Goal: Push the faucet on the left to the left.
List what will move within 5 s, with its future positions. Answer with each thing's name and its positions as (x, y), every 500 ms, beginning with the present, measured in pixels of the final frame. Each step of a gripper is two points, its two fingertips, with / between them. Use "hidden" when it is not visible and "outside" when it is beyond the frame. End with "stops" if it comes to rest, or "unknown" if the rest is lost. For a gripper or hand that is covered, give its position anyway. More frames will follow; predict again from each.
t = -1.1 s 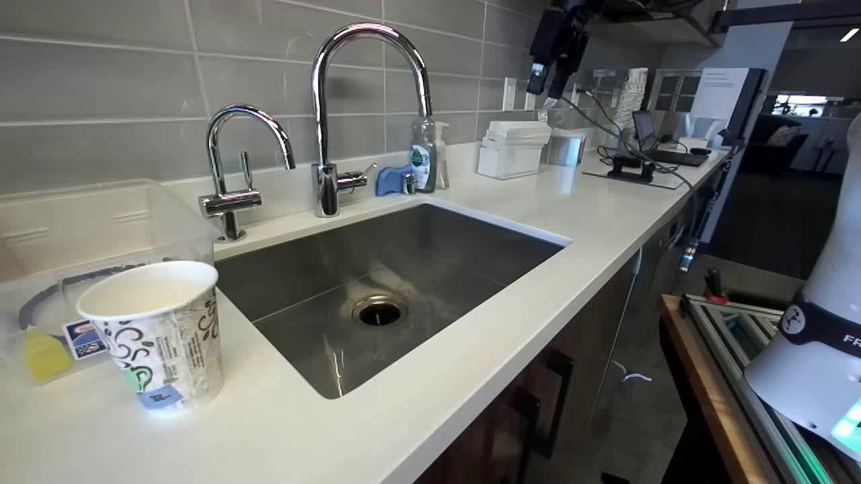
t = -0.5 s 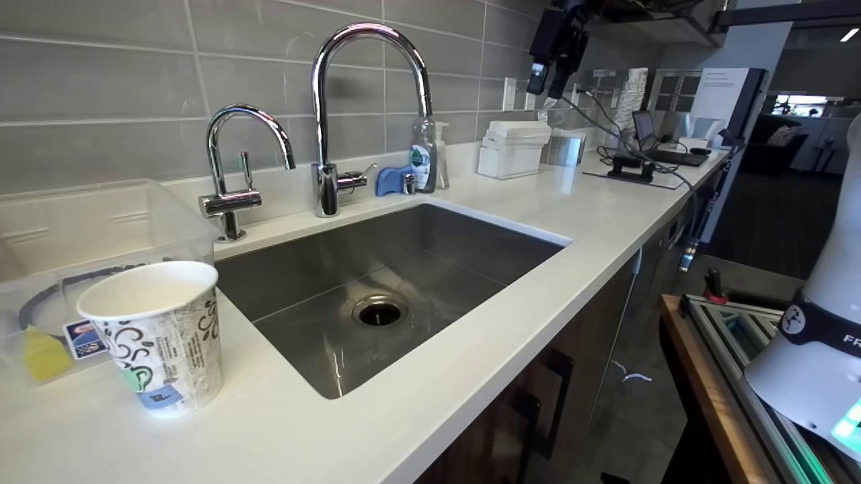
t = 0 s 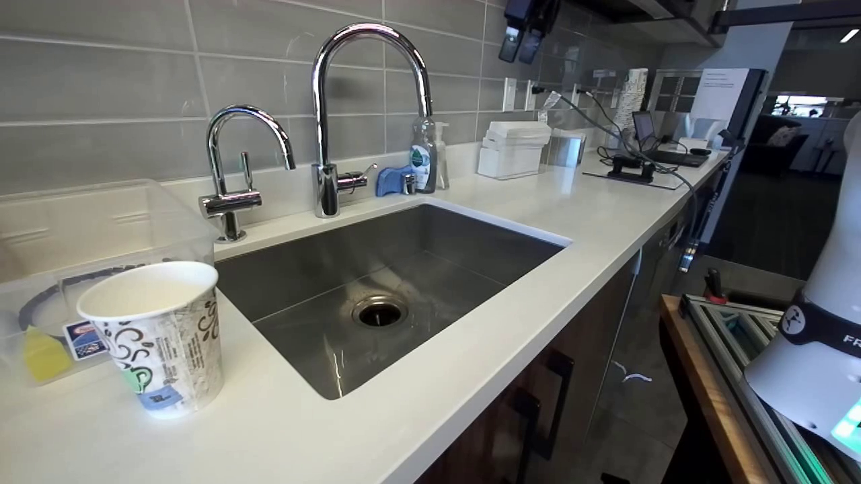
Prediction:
gripper: (524, 62)/(507, 61) outside outside (308, 3)/(305, 5) (283, 51)/(282, 51) (278, 70)/(278, 71) (277, 104)/(277, 104) (271, 111)/(271, 111) (270, 114)/(270, 114) (256, 115)/(255, 115) (265, 102)/(265, 102)

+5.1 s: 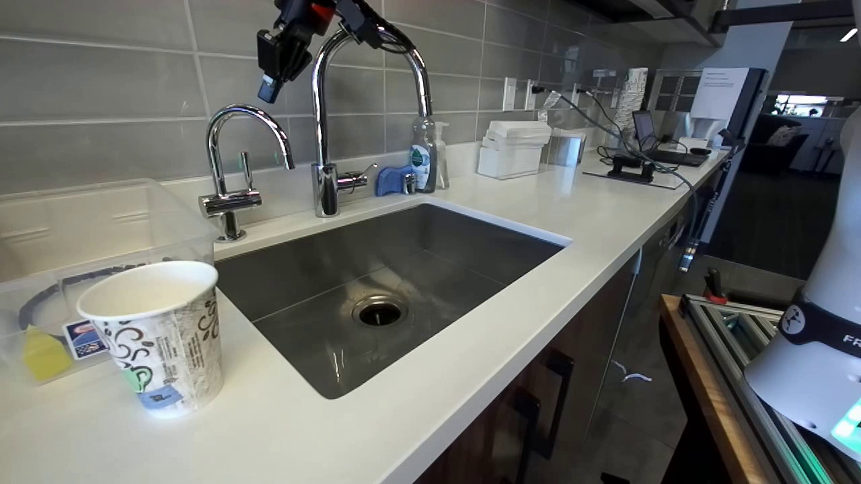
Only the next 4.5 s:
gripper: (267, 101)/(266, 101) (272, 114)/(272, 114) (268, 125)/(268, 125) (263, 127)/(263, 127) (253, 128)/(253, 128) (247, 129)/(247, 129) (272, 139)/(271, 139) (345, 112)/(333, 113) (413, 59)/(401, 52) unknown

